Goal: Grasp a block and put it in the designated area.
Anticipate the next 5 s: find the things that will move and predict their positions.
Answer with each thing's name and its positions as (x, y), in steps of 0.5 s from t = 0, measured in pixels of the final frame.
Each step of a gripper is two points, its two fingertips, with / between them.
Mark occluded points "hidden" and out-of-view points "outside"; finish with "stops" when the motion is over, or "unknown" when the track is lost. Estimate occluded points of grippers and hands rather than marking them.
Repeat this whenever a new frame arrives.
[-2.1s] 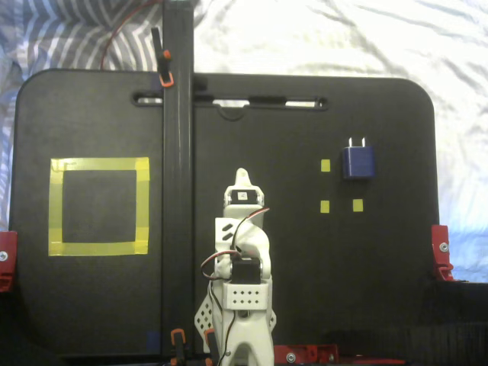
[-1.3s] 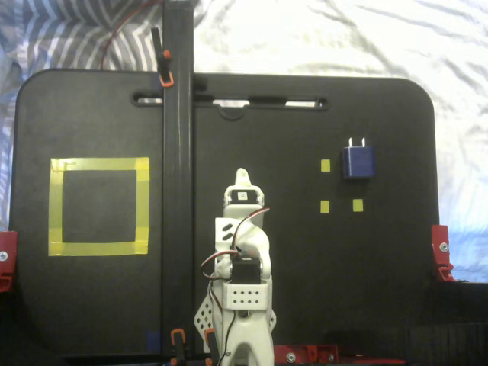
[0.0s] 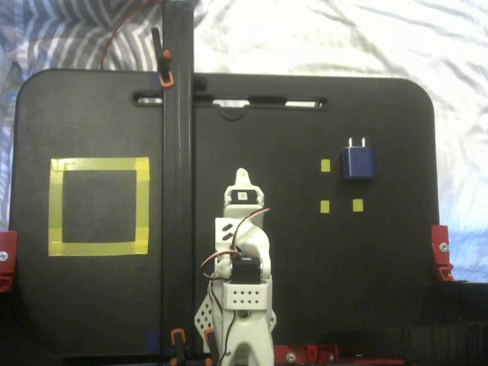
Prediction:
white robot gripper: (242, 169)/(242, 172) (242, 169)/(242, 172) (242, 169)/(242, 172) (242, 169)/(242, 172) (245, 162)/(245, 166) (258, 145)/(259, 149) (275, 138)/(277, 141) (300, 145)/(306, 146) (331, 154)/(346, 154) (347, 160)/(368, 156) (344, 160)/(372, 158)

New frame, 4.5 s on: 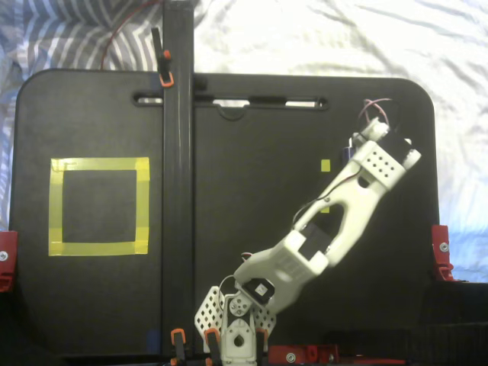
white robot gripper: (347, 160)/(368, 156) (344, 160)/(372, 158) (340, 161)/(376, 160) (337, 161)/(378, 162) (334, 164)/(377, 163) (336, 165)/(377, 163) (341, 163)/(376, 164) (330, 163)/(365, 164) (307, 160)/(342, 162) (284, 156)/(319, 160) (239, 159)/(273, 160)

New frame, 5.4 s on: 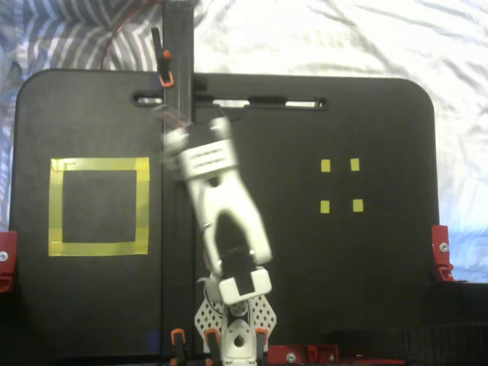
white robot gripper: (185, 169)/(220, 165) (131, 196)/(164, 188) (112, 201)/(145, 194) (102, 200)/(134, 194) (93, 204)/(125, 200) (91, 205)/(124, 201) (88, 208)/(125, 201) (84, 212)/(126, 201) (87, 211)/(129, 200) (102, 207)/(132, 198) (138, 177)/(158, 171)

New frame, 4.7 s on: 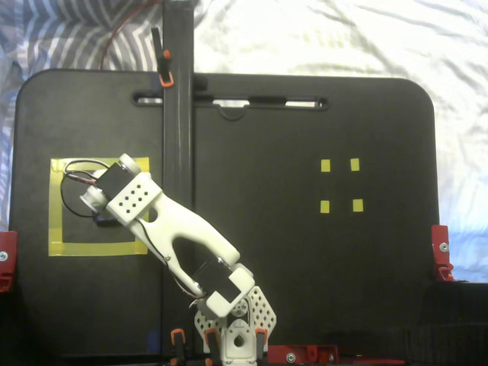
white robot gripper: (108, 205)/(133, 197) (157, 159)/(175, 153) (206, 113)/(218, 110) (248, 76)/(254, 77) (257, 88)/(257, 91) (244, 121)/(244, 125) (237, 139)/(237, 143) (235, 158)/(235, 162) (235, 168)/(235, 172) stops

